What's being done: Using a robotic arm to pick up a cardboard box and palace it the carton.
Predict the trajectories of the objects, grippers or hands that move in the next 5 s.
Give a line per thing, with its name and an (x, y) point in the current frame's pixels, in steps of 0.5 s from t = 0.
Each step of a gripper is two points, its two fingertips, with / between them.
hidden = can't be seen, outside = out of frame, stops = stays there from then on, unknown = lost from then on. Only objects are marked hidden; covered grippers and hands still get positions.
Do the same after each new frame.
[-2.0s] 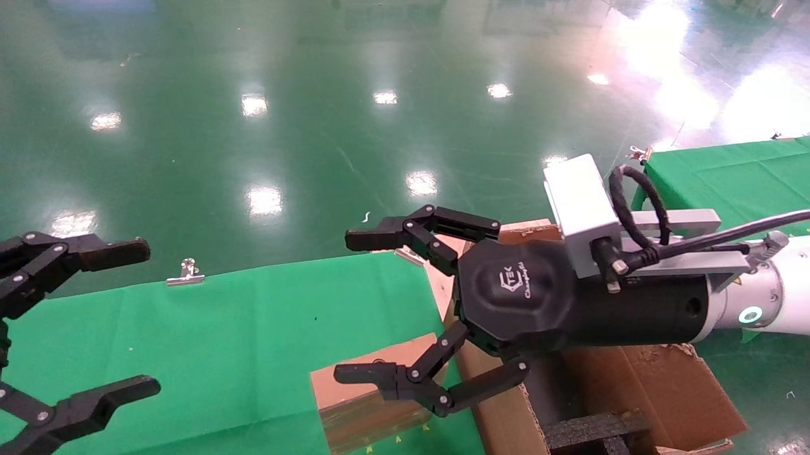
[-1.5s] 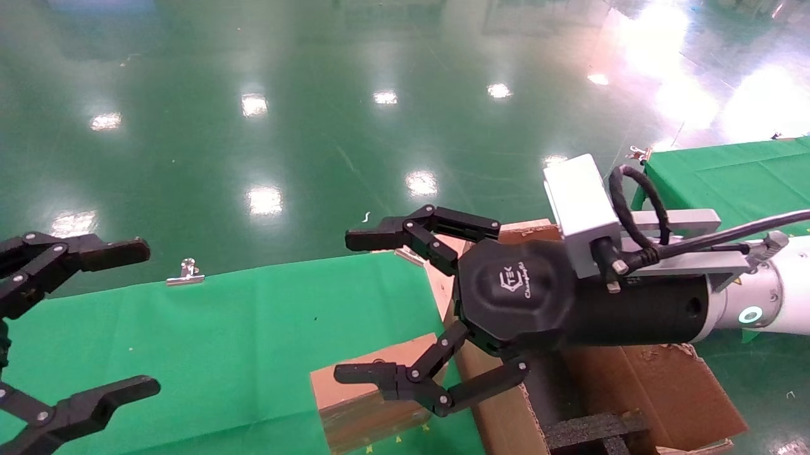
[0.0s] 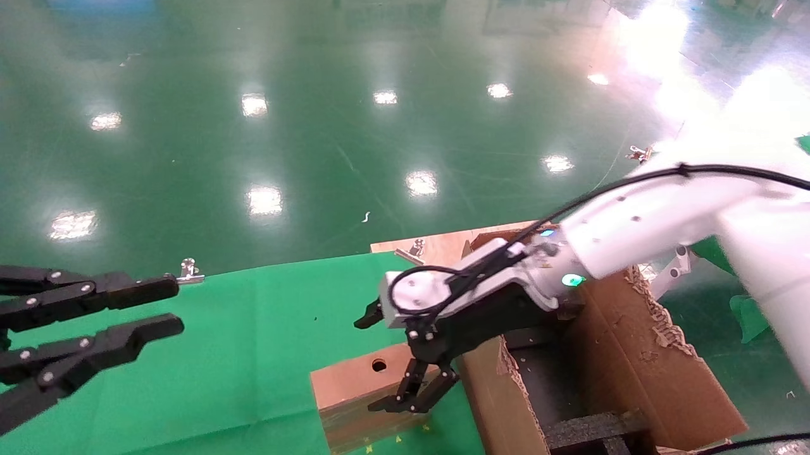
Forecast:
small brown cardboard box: (376, 393) (376, 393) (377, 395) (378, 396) (378, 398) (384, 317) (389, 236) (442, 218) (572, 237) (611, 261) (599, 276)
robot's left gripper: (76, 357)/(73, 309) (79, 337)/(78, 325) (79, 335)/(79, 328) (78, 347)/(76, 316) (66, 378)/(62, 294) (48, 405)/(44, 281) (43, 411)/(39, 278) stops
robot's right gripper: (373, 402)/(362, 336) (386, 404)/(363, 348) (395, 406)/(368, 354) (392, 404)/(368, 358) (384, 397)/(370, 369) (373, 356)/(365, 341) (383, 244)/(376, 229) (439, 209)/(434, 194) (579, 221)/(576, 206) (634, 251)/(632, 237) (615, 265)/(614, 251)

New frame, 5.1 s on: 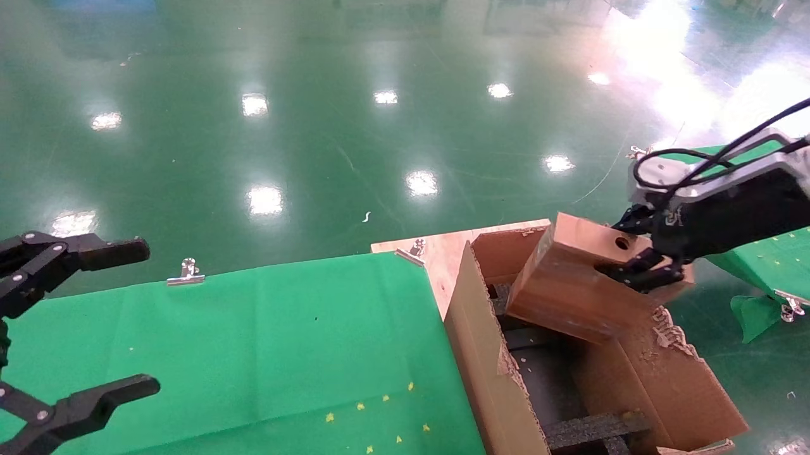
small brown cardboard box: (595, 278) (626, 315) (670, 331) (660, 322) (639, 325) (627, 334) (618, 344) (609, 354) (603, 362) (602, 363) (597, 364)
robot's right gripper: (608, 273)/(608, 260) (621, 304)/(627, 295) (668, 309)/(679, 305) (665, 297)/(675, 294) (640, 301)/(648, 298) (622, 311)/(630, 308) (612, 330)/(619, 327) (601, 342)/(608, 339) (592, 356)/(599, 354) (590, 358)/(598, 354) (587, 348)/(604, 340)

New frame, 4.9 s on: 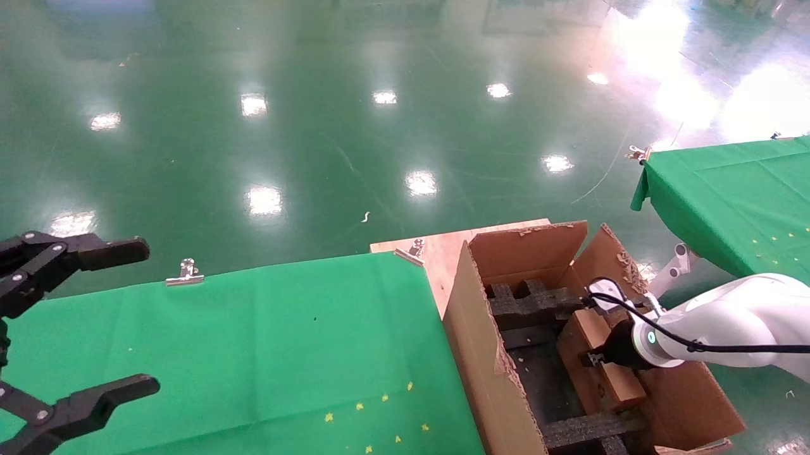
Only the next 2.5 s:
small brown cardboard box: (600, 363) (583, 370) stops
robot's right gripper: (587, 351)/(602, 345) (581, 311)/(611, 299) (536, 217)/(573, 192) (495, 179)/(532, 148) (459, 212)/(493, 180) (405, 260)/(433, 220)

